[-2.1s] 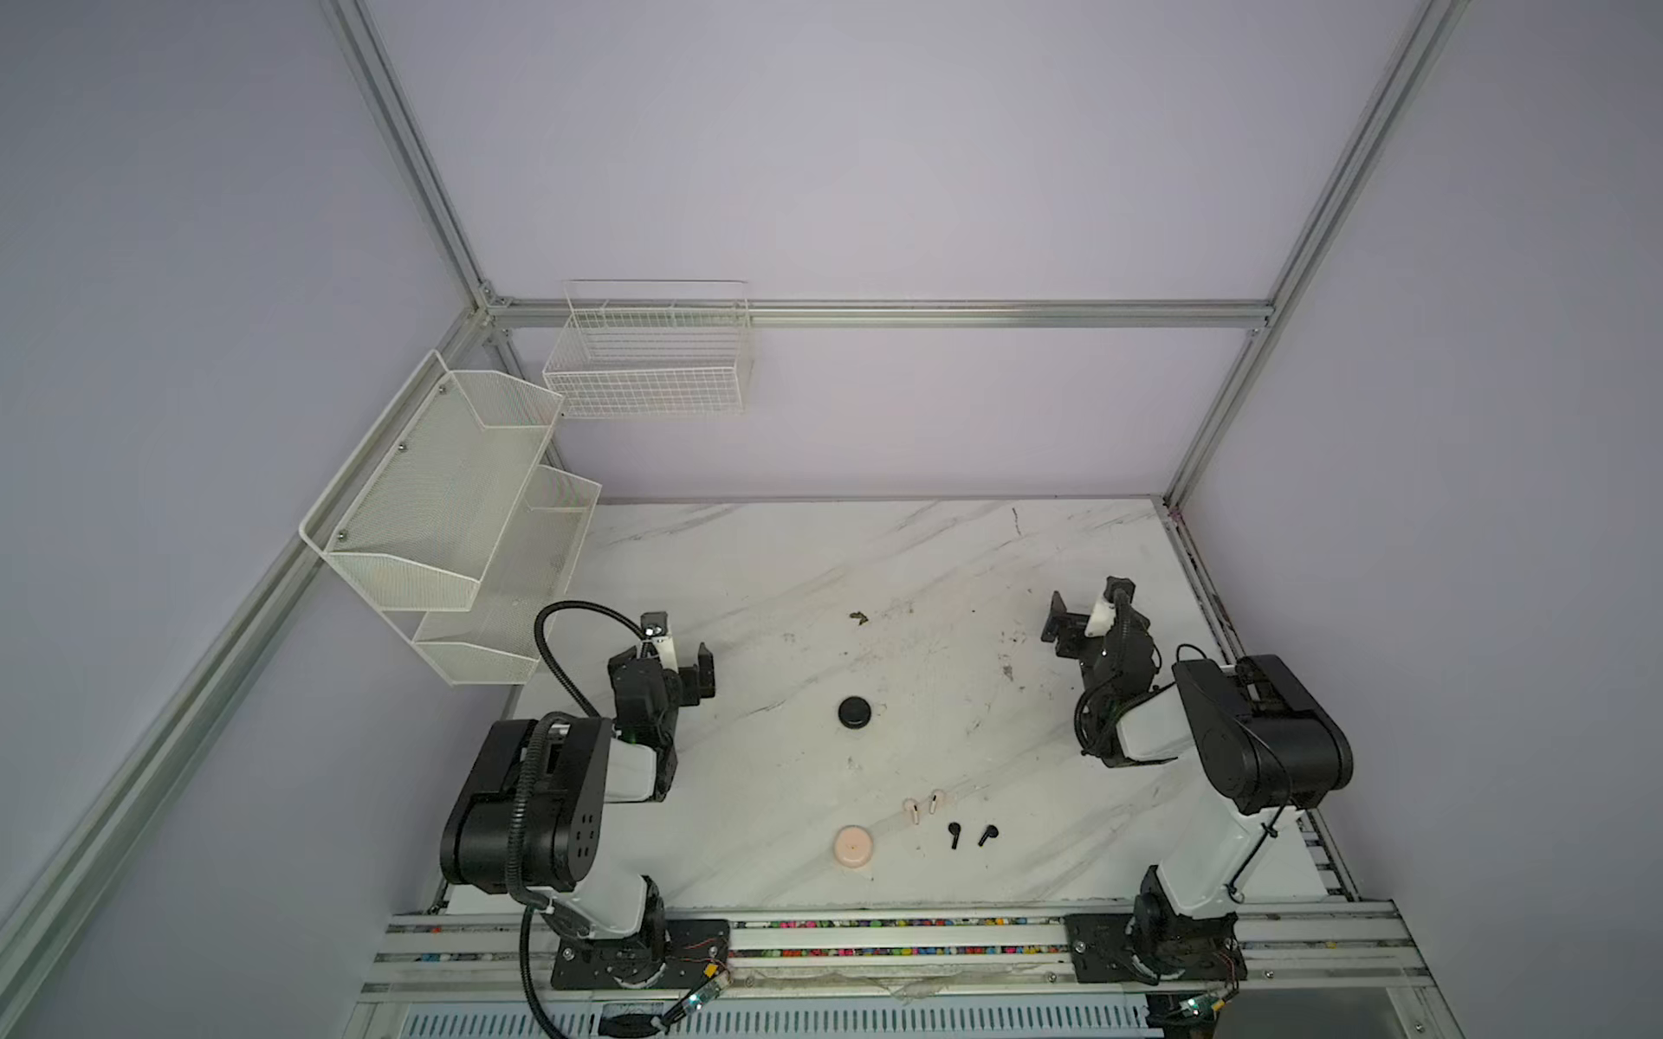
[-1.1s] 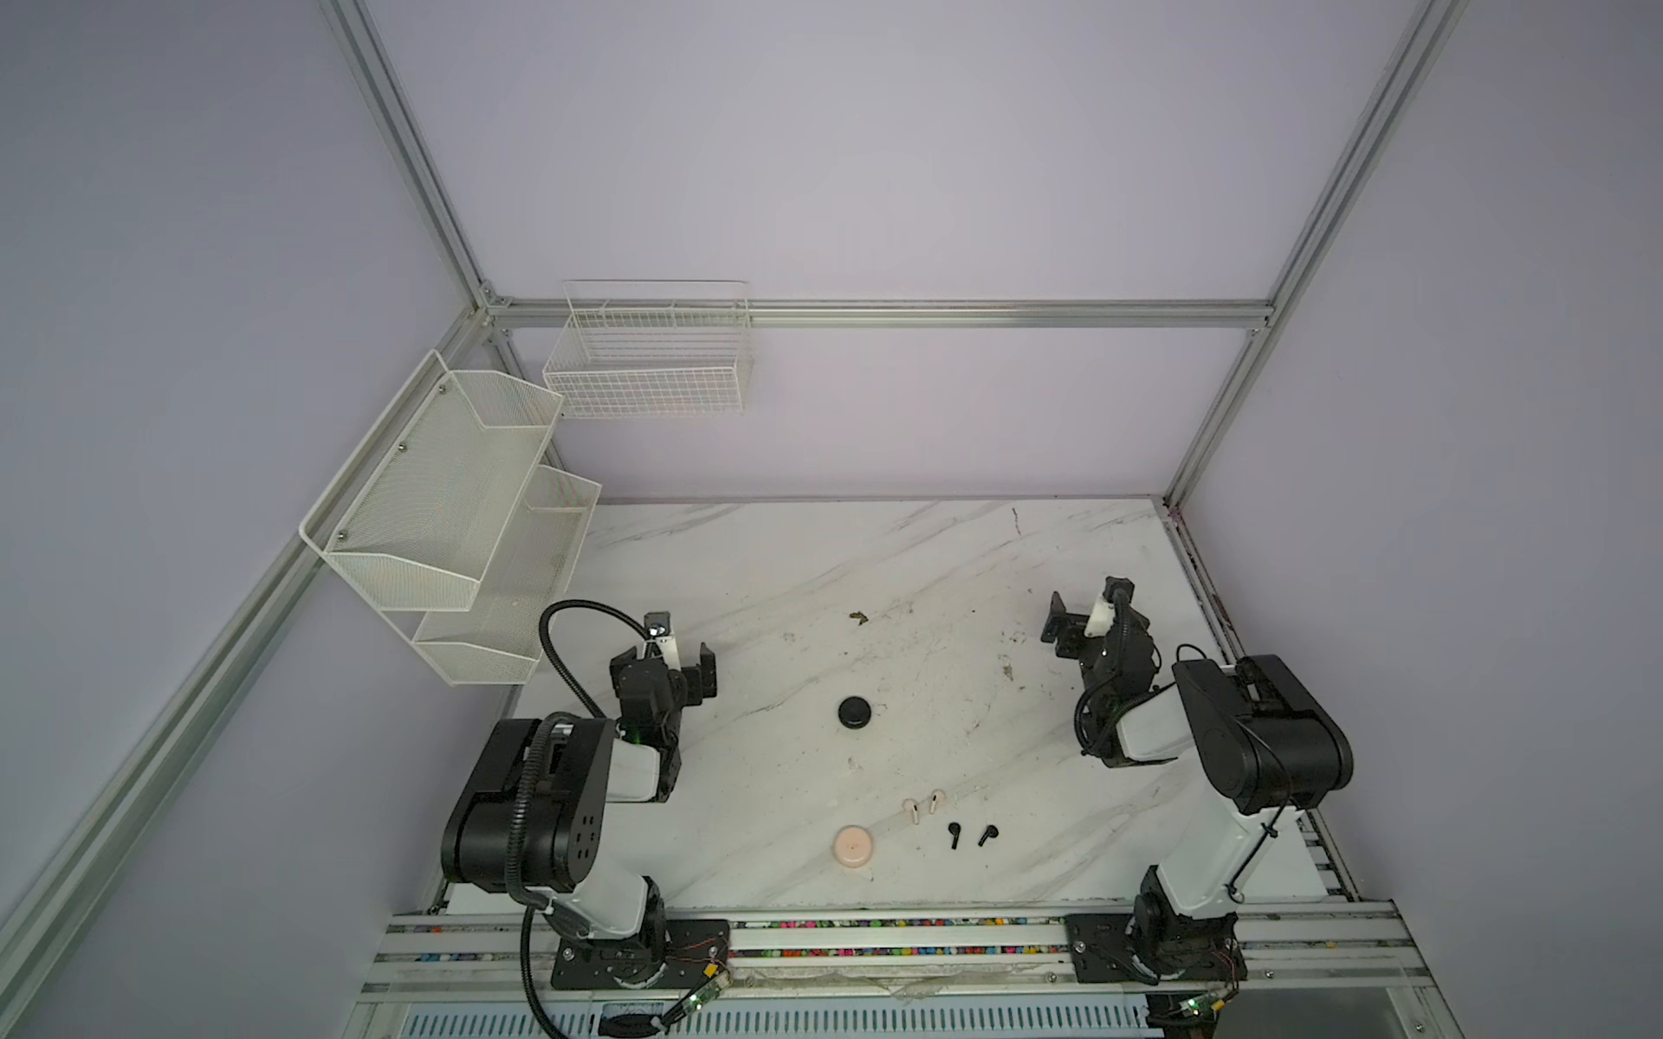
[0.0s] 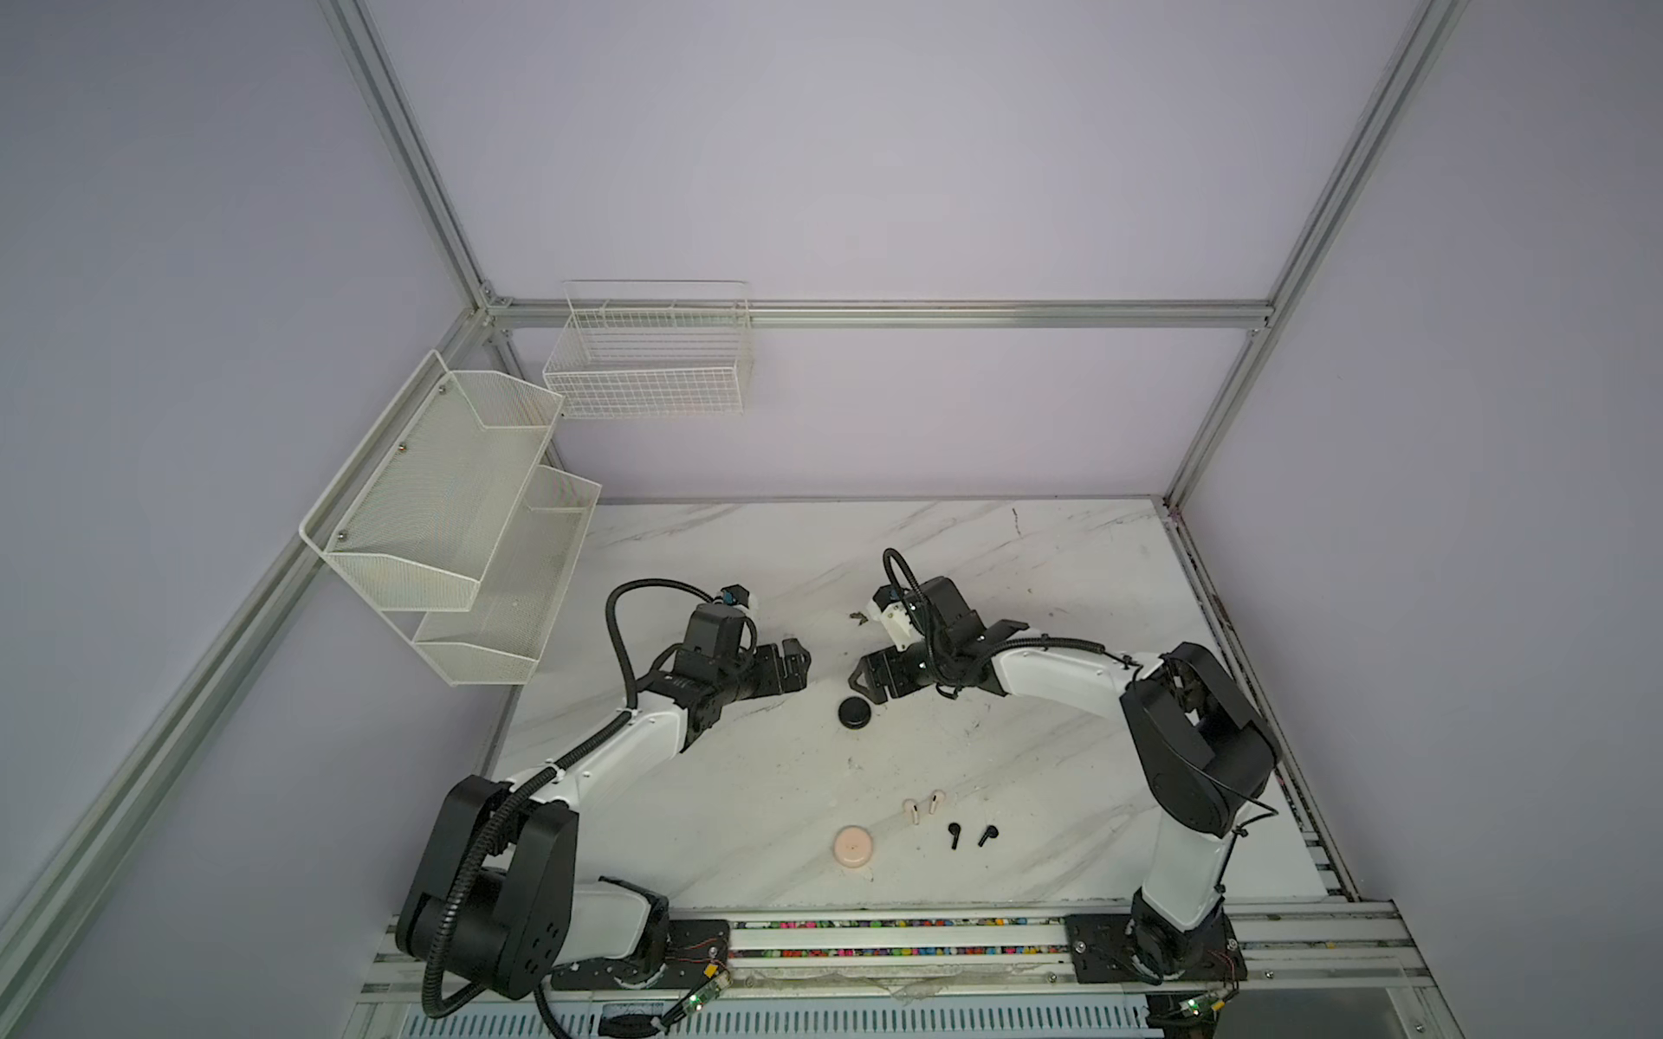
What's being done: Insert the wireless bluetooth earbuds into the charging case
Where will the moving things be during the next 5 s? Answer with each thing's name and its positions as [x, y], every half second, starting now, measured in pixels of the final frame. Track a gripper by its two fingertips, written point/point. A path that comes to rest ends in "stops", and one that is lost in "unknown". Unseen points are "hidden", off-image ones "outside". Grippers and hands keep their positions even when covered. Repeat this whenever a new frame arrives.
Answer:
robot's left gripper: [751, 666]/[808, 658] [767, 692]/[819, 675] [768, 698]/[819, 679] [765, 708]/[817, 688] [765, 708]/[816, 689] [766, 708]/[817, 689] [767, 709]/[818, 690] [767, 709]/[818, 690] [768, 710]/[819, 691] [775, 717]/[822, 698] [812, 726]/[850, 715]
robot's right gripper: [852, 682]/[890, 667] [846, 706]/[879, 692] [836, 717]/[874, 707] [843, 714]/[886, 706] [841, 715]/[884, 710] [842, 712]/[878, 707] [846, 715]/[884, 710] [847, 715]/[883, 710] [848, 715]/[881, 710] [851, 710]/[883, 706] [866, 687]/[896, 690]

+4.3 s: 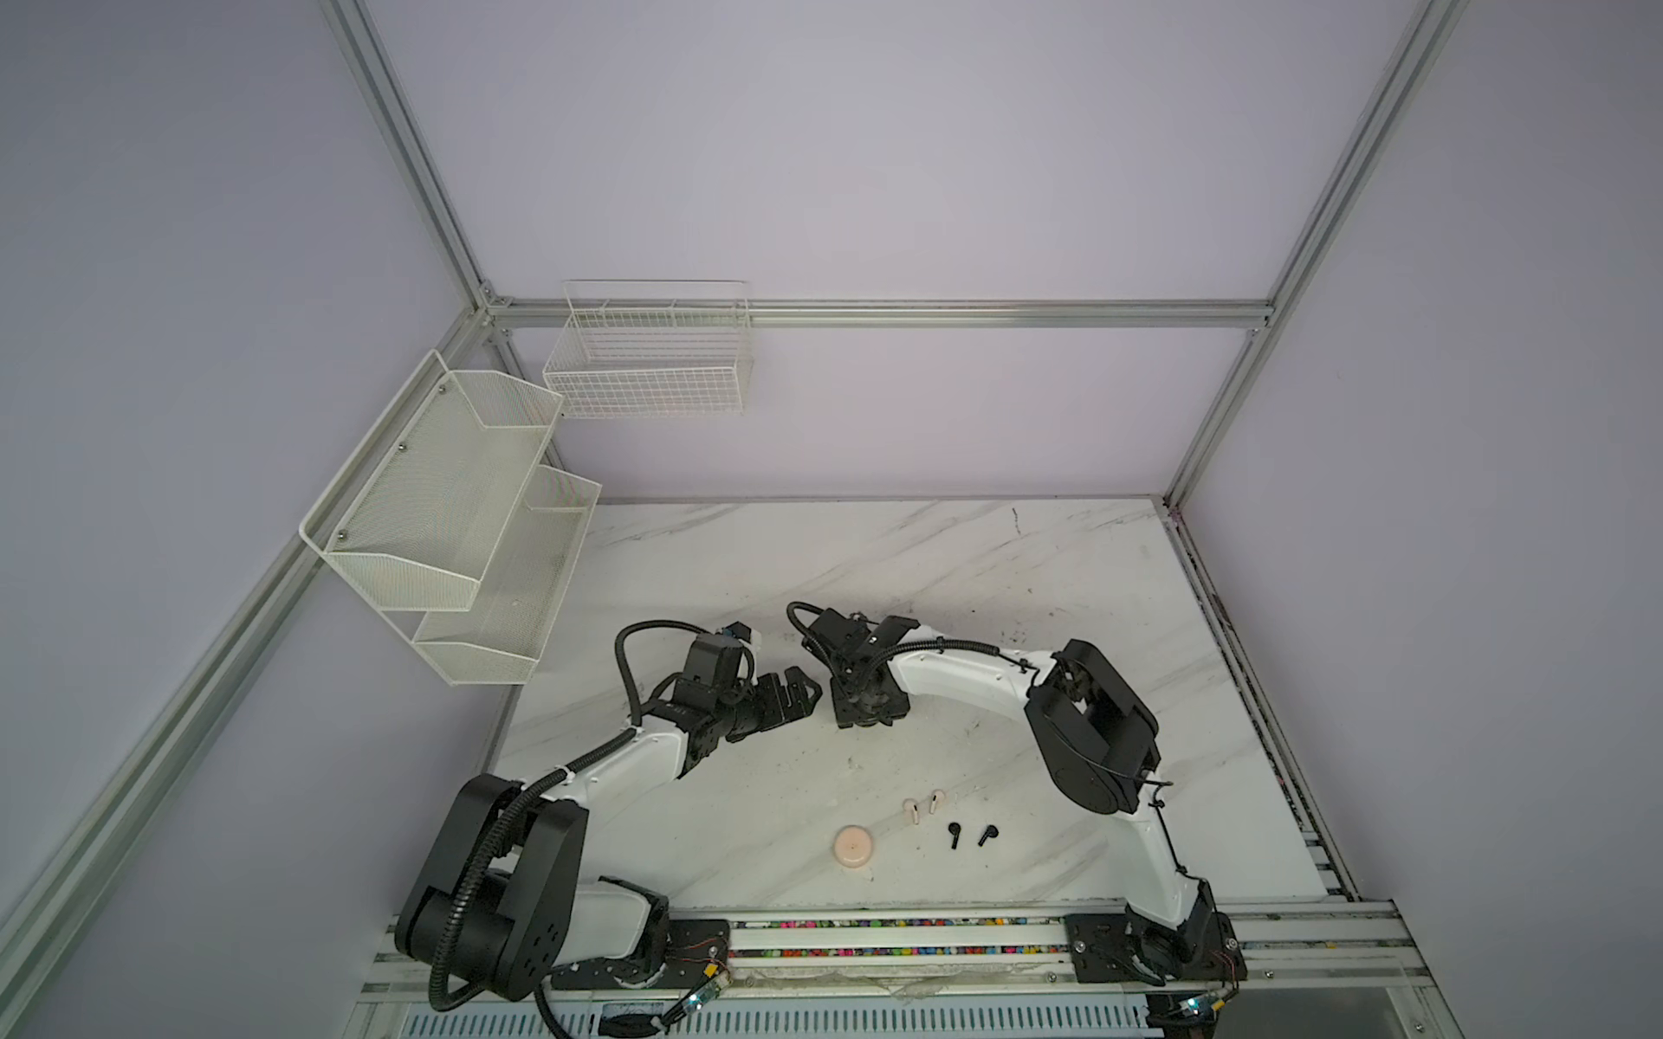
black round charging case: [860, 712] [868, 699] [875, 686] [877, 673] [875, 664] [873, 662] [872, 661] [870, 659] [870, 657] [874, 654] [874, 636]
robot's left gripper: [769, 710]/[819, 691] [794, 720]/[835, 704] [829, 719]/[863, 713] [836, 698]/[865, 695] [843, 693]/[869, 691] [846, 681]/[869, 678] [855, 677]/[878, 678] [862, 663]/[878, 663] [866, 663]/[877, 662] [869, 660]/[877, 660] [869, 641]/[876, 642]
robot's right gripper: [849, 714]/[880, 708] [863, 694]/[894, 694] [863, 679]/[891, 685] [864, 667]/[891, 679] [857, 658]/[882, 673] [858, 654]/[881, 672] [858, 654]/[879, 673] [856, 650]/[876, 670] [856, 648]/[876, 668] [857, 641]/[881, 665] [909, 581]/[938, 601]

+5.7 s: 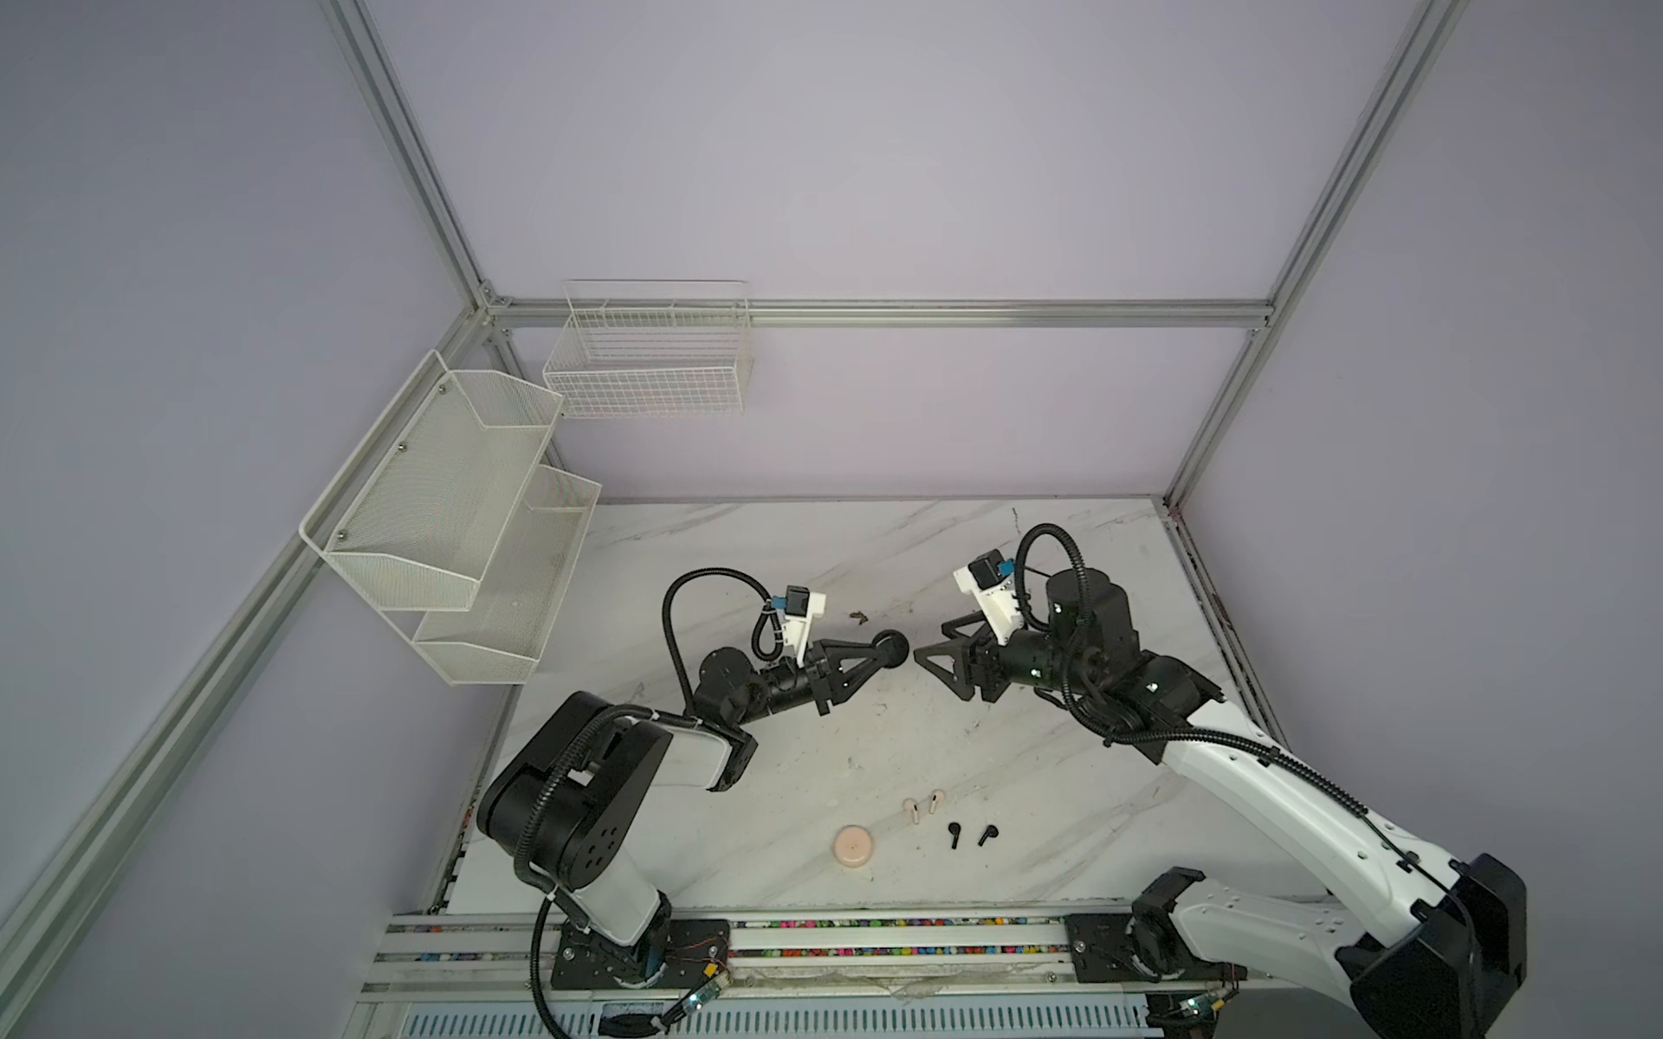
black round charging case: [889, 649] [886, 652] [884, 650] [883, 649] [881, 647] [887, 645] [879, 679] [874, 692] stops
robot's left gripper: [883, 651]/[886, 656] [881, 655]/[884, 661] [879, 651]/[881, 659] [878, 651]/[880, 658] [878, 649]/[880, 658] [847, 656]/[861, 678] [851, 680]/[862, 709] [858, 680]/[864, 710] [860, 689]/[866, 717] stops
robot's right gripper: [917, 654]/[943, 630] [912, 669]/[927, 641] [897, 667]/[899, 646] [887, 666]/[886, 655] [886, 663]/[885, 654] [891, 658]/[894, 650] [886, 693]/[888, 682] [879, 709]/[880, 698] stops

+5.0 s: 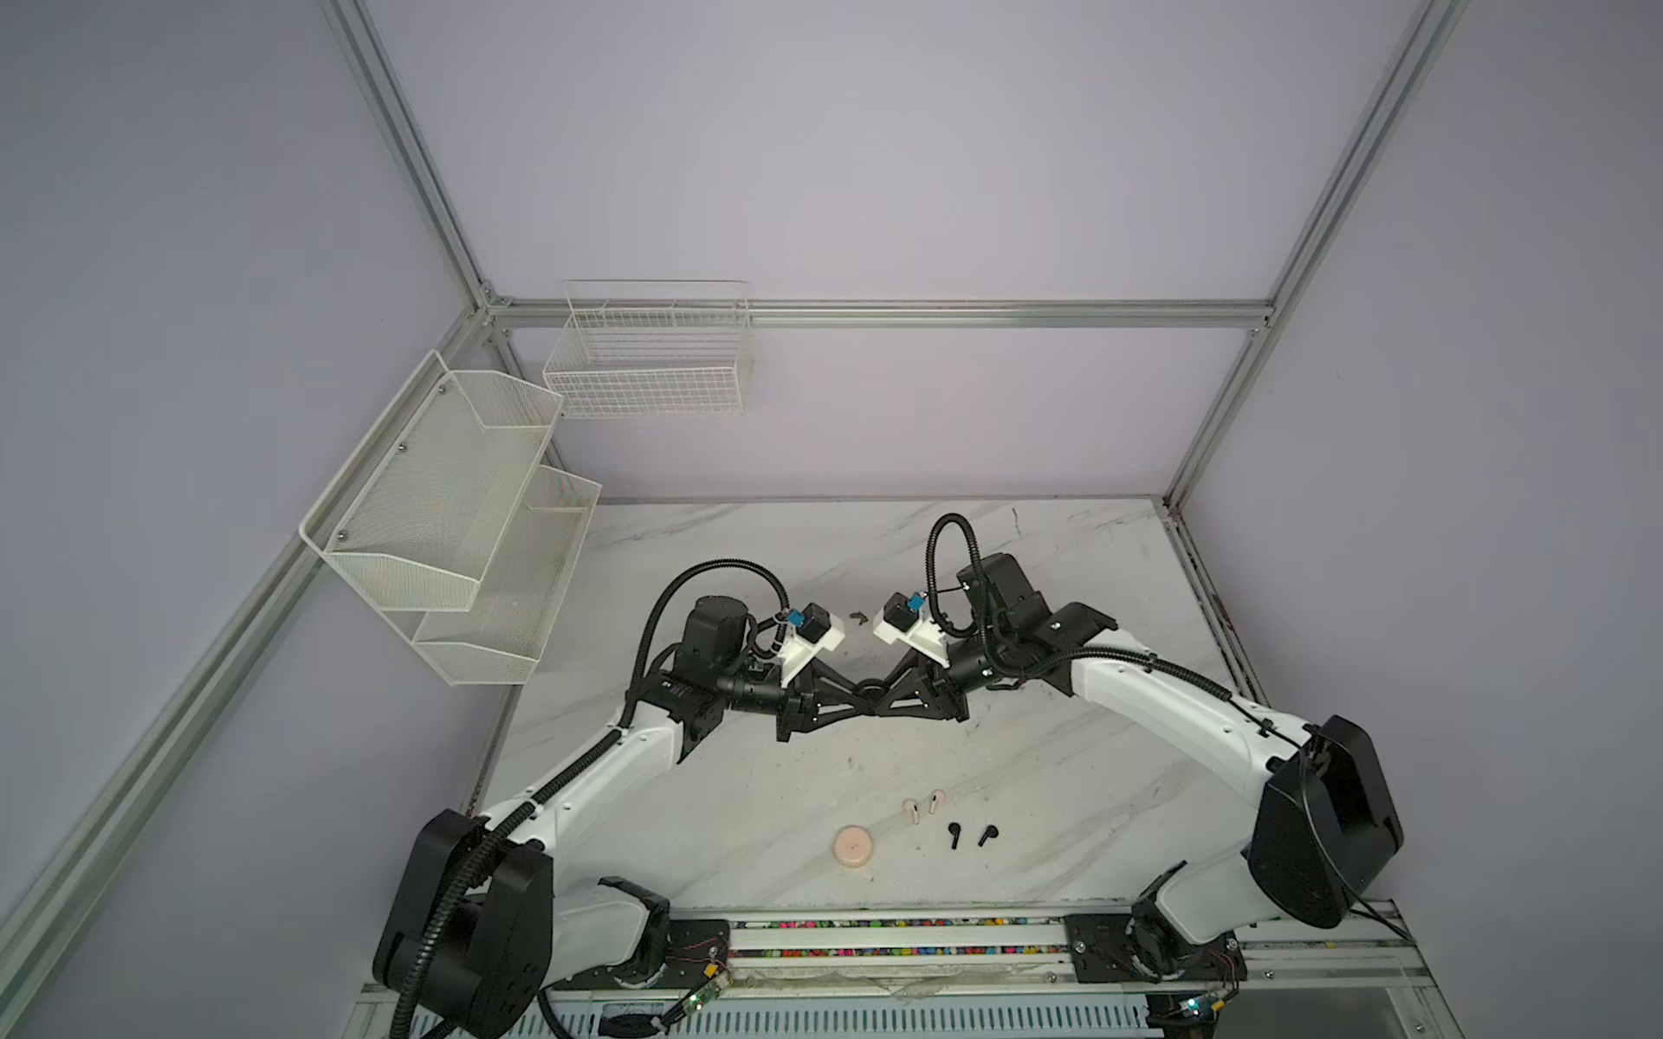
black round charging case: [870, 694] [878, 686] [881, 683] [881, 683] [878, 681] [879, 681] [881, 684] [880, 685] [875, 678] [861, 655] [874, 669]
robot's left gripper: [865, 695]/[867, 705] [871, 684]/[873, 695] [873, 674]/[875, 685] [871, 684]/[875, 694] [870, 681]/[874, 691] [870, 681]/[873, 691] [872, 687]/[875, 697] [871, 689]/[875, 699] [866, 690]/[871, 698] [850, 665]/[856, 673] [860, 662]/[864, 675]
robot's right gripper: [876, 711]/[876, 700] [888, 704]/[898, 658] [887, 702]/[903, 645] [885, 689]/[902, 635] [879, 685]/[896, 635] [884, 678]/[903, 628] [889, 664]/[911, 615] [900, 652]/[921, 615] [906, 668]/[927, 639] [906, 657]/[929, 629] [916, 654]/[944, 634]

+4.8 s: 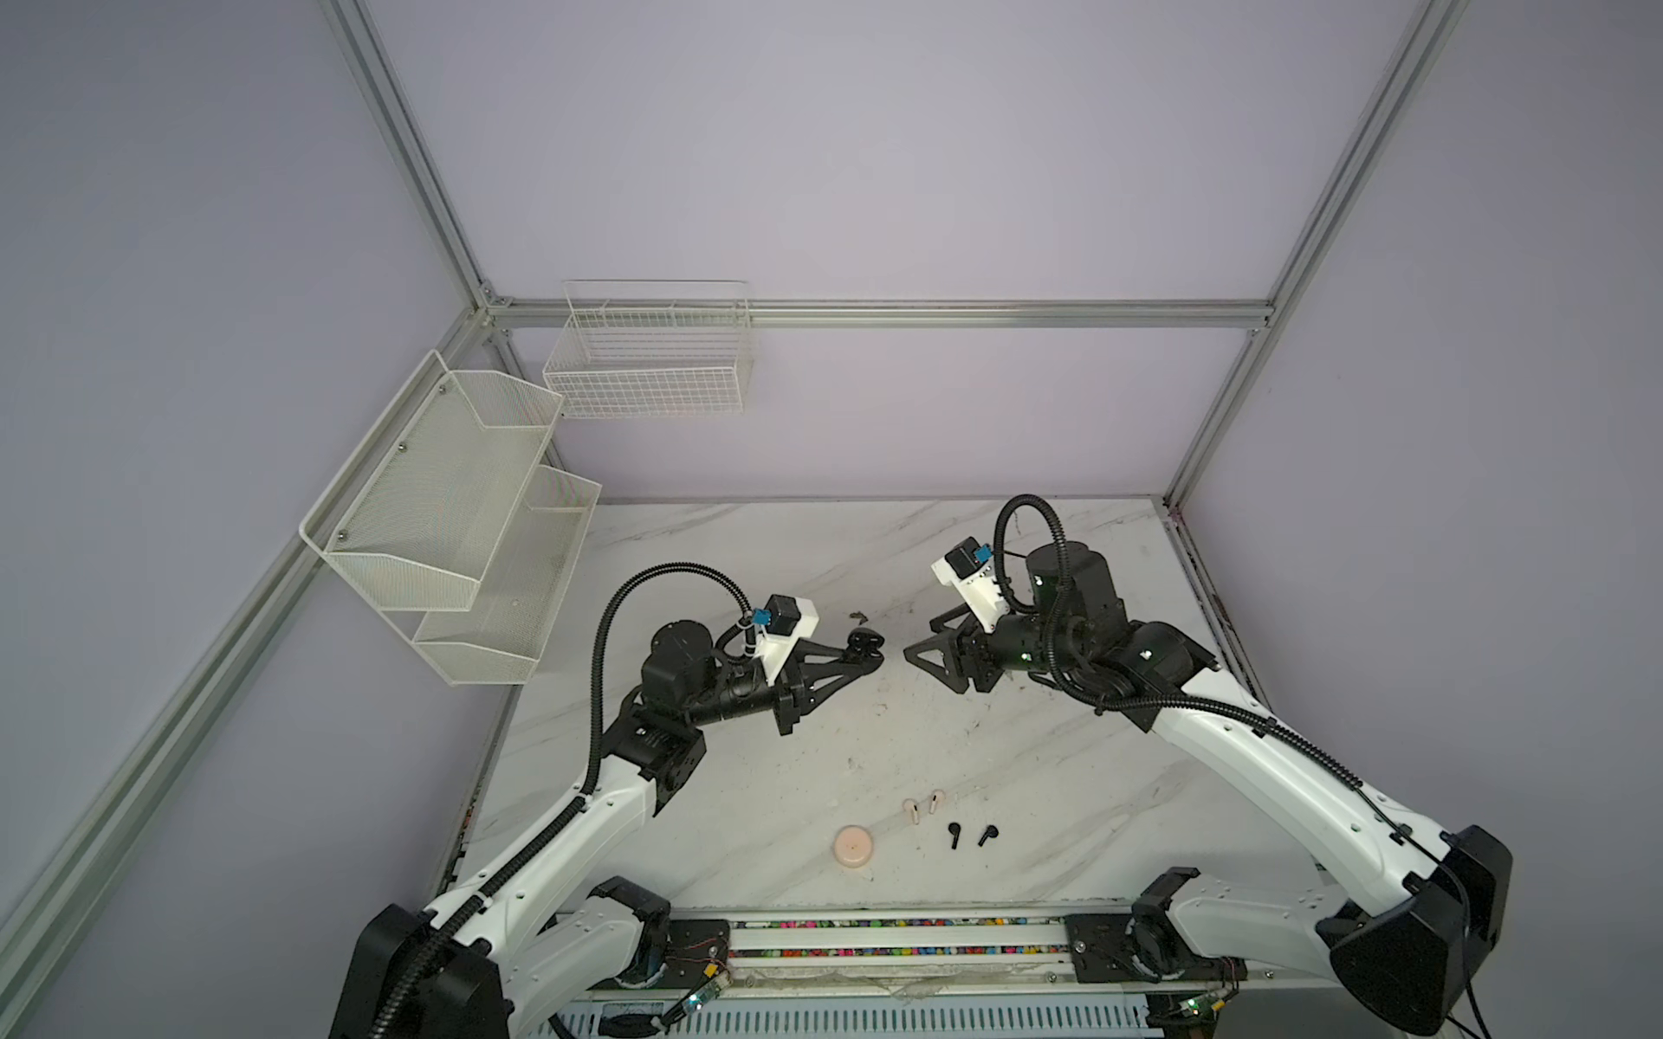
black round charging case: [865, 649] [888, 697] stops
black wireless earbud: [954, 834] [954, 834] [954, 834] [954, 834] [954, 834] [954, 834] [958, 834] [959, 834] [959, 834] [966, 818] [977, 763]
robot's left gripper: [853, 656]/[859, 668] [877, 704]/[880, 718] stops
robot's right gripper: [907, 653]/[931, 627] [959, 665]/[990, 658] [973, 729]/[1002, 732] [960, 784]/[986, 789] [946, 828]/[972, 832] [942, 828]/[967, 831] [943, 824]/[961, 826] [945, 825]/[962, 827] [947, 825]/[962, 827] [955, 808]/[968, 809] [970, 749]/[984, 751]

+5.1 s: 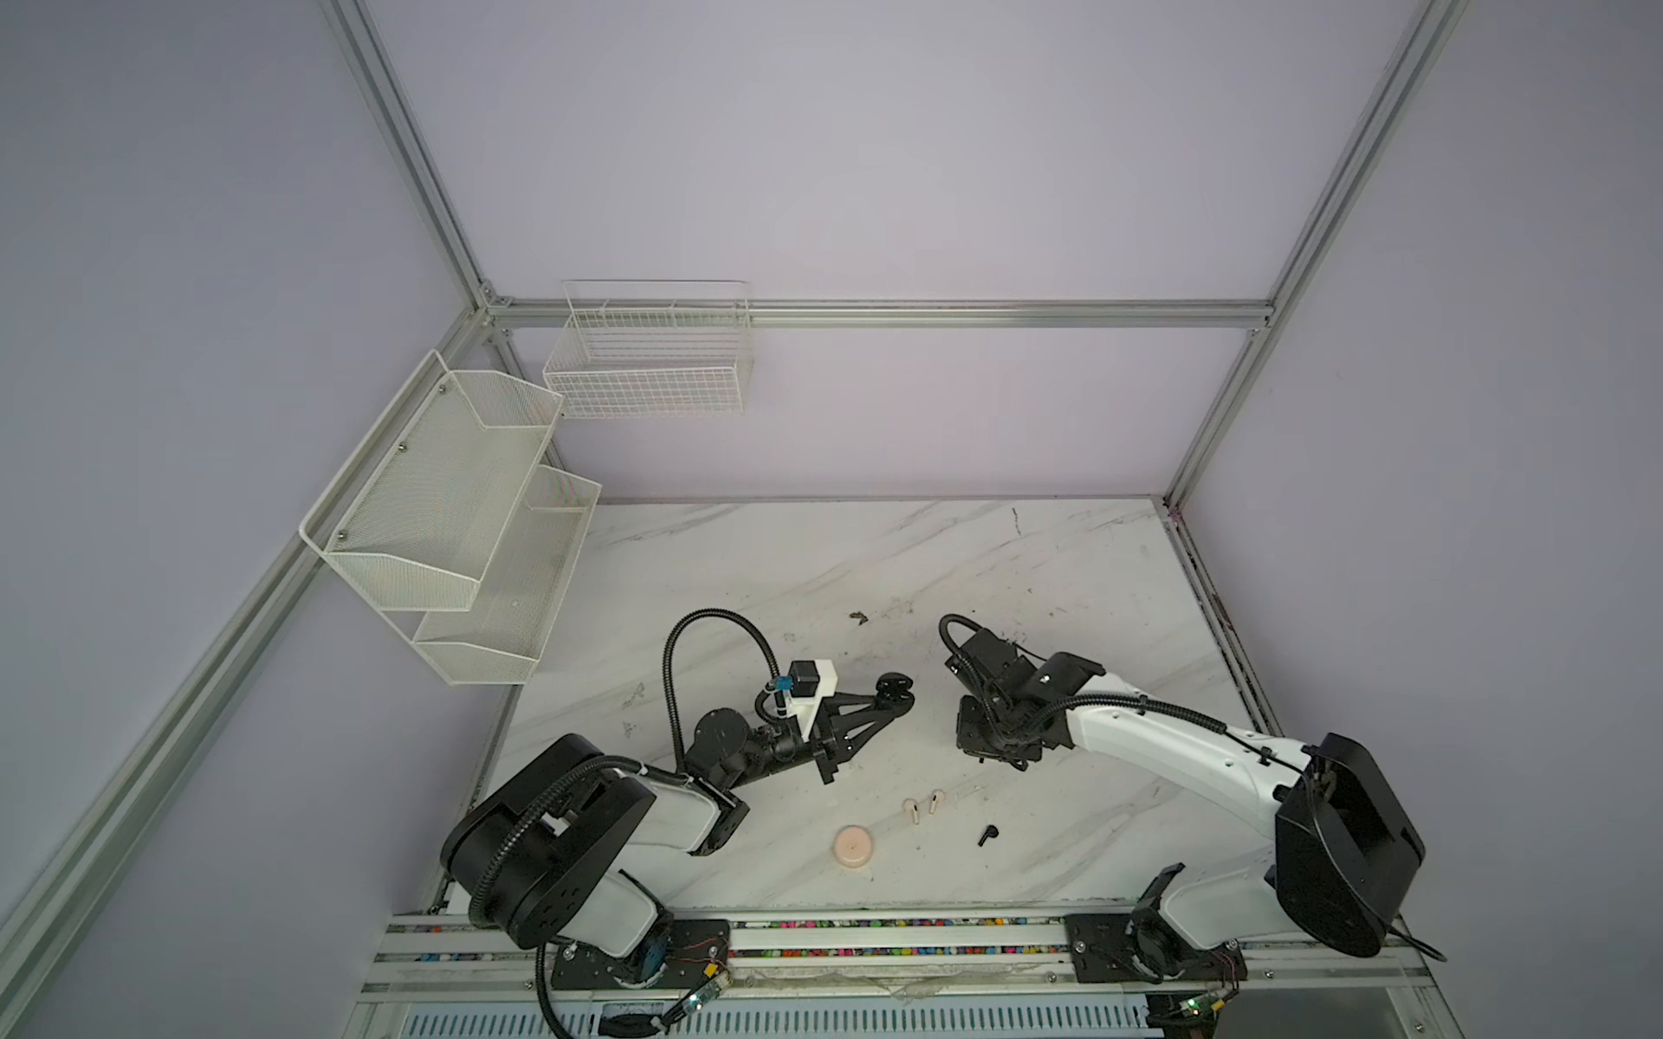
black round charging case: [894, 694] [897, 696] [922, 652] stops
robot's left gripper: [887, 703]/[891, 715] [889, 706]/[893, 718] [914, 661]/[919, 674] [921, 650]/[926, 663] stops
robot's right gripper: [973, 739]/[987, 742] [967, 658]/[980, 660] [959, 601]/[971, 604] [944, 602]/[955, 603] [924, 627]/[935, 627] stops

